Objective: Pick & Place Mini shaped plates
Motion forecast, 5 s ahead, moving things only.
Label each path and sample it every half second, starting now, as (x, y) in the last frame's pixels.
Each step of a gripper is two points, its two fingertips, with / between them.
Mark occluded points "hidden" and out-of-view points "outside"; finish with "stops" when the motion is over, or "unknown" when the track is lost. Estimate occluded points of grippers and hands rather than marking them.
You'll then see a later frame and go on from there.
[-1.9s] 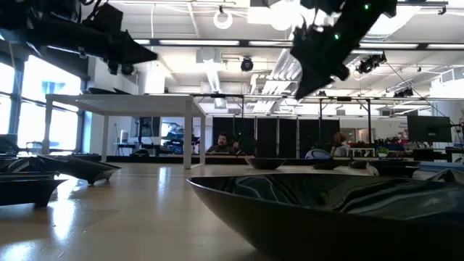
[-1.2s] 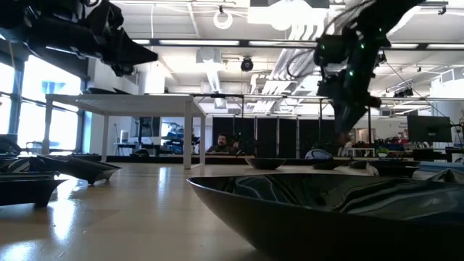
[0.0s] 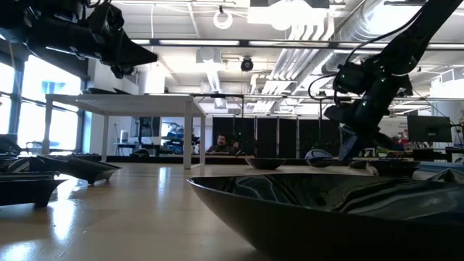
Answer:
black teardrop-shaped mini plate: (325, 162) (299, 124) (283, 82) (274, 45) (269, 37) (270, 22) (269, 17) (266, 17) (263, 18) (234, 20) (163, 41)
robot's left gripper: (158, 57)/(158, 57) (158, 58)/(158, 57) (168, 52)/(169, 48) (202, 28)/(205, 19) (232, 15)/(238, 9) (242, 16)/(247, 10) (247, 15)/(251, 10) (249, 13)/(250, 12) (248, 15)/(248, 15) (227, 15)/(227, 15) (154, 38)/(154, 38)
robot's right gripper: (340, 161)/(340, 161) (314, 130)/(314, 130) (292, 69)/(292, 69) (284, 49)/(284, 49) (281, 41)/(281, 41) (281, 27)/(281, 27) (280, 23)/(280, 23) (280, 23)/(280, 23) (280, 23)/(283, 24) (280, 20)/(287, 23) (280, 26)/(284, 27)

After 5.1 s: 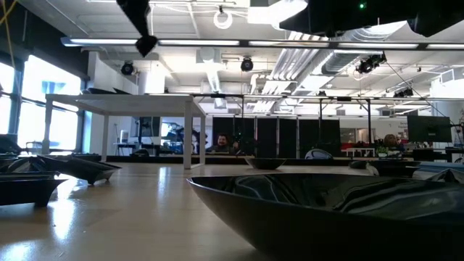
black teardrop-shaped mini plate: (146, 46) (134, 66) (130, 78) (131, 82) (130, 86) (127, 91) stops
robot's left gripper: (147, 43)/(147, 43) (139, 67)/(139, 67) (141, 70)/(141, 70) (143, 77)/(143, 77) (144, 77)/(144, 77) (147, 77)/(145, 77) (155, 77)/(155, 77) (149, 97)/(152, 97) (147, 107)/(150, 107) stops

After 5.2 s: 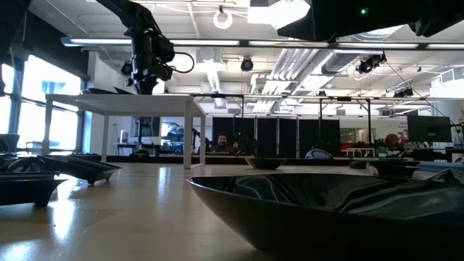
small shallow black plate: hidden (147, 91) (152, 74) (133, 80) (131, 84) (132, 86) (132, 90) hidden hidden hidden hidden
robot's left gripper: (147, 107)/(147, 107) (153, 92)/(153, 92) (147, 72)/(147, 72) (129, 82)/(129, 82) (128, 85)/(128, 85) (131, 84)/(131, 84) (133, 91)/(133, 91) (132, 91)/(132, 91) (132, 92)/(134, 91) (137, 90)/(138, 90) (139, 98)/(139, 98)

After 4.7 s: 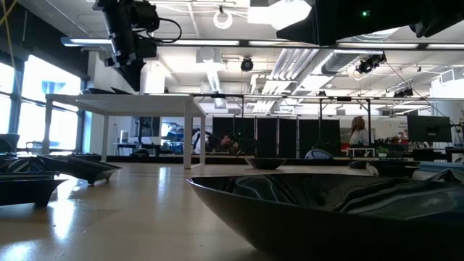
robot's left gripper: (137, 92)/(137, 92) (139, 101)/(139, 101) (141, 101)/(141, 101) (142, 100)/(142, 100) (146, 93)/(146, 93) (144, 89)/(144, 89) (140, 93)/(140, 93) (143, 89)/(143, 89) (157, 45)/(157, 45) (160, 54)/(160, 54) (161, 53)/(161, 53)
robot's right gripper: (277, 35)/(279, 35) (277, 35)/(279, 35) (277, 35)/(279, 35) (277, 35)/(279, 35) (277, 37)/(279, 36) (277, 36)/(279, 36) (277, 36)/(279, 36) (277, 36)/(279, 36) (295, 48)/(296, 48) (343, 113)/(344, 114) (370, 155)/(373, 158)

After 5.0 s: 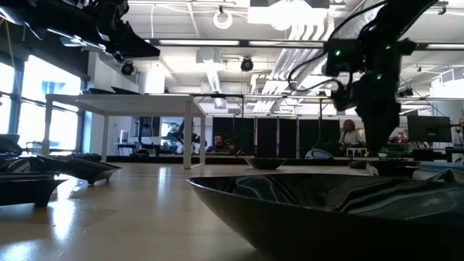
black square mini plate: (392, 172) (392, 172) (393, 172) (393, 172) (394, 172) (393, 172) (391, 172) (384, 170) (340, 169) (272, 169) (204, 168)
robot's right gripper: (370, 155)/(373, 158) (378, 167)/(376, 168) (377, 165)/(376, 168) (379, 170)/(378, 172) (378, 169)/(378, 169) (380, 170)/(380, 171) (377, 167)/(377, 170) (378, 173)/(378, 174) (327, 145)/(327, 145) (249, 131)/(249, 131) (200, 145)/(201, 145)

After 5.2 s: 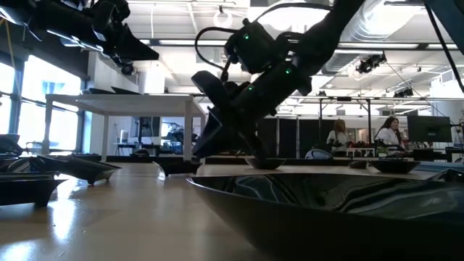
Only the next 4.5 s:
robot's left gripper: (159, 56)/(159, 56) (159, 57)/(159, 57) (166, 56)/(166, 56) (171, 77)/(171, 76) (174, 123)/(179, 121) (189, 151)/(196, 154) (185, 160)/(191, 164) (185, 164)/(188, 166) (183, 169)/(184, 170) (187, 142)/(187, 142)
robot's right gripper: (193, 153)/(196, 155) (193, 115)/(200, 124) (251, 105)/(252, 106) (297, 100)/(297, 100) (313, 103)/(313, 103) (318, 109)/(318, 109) (317, 105)/(317, 105) stops

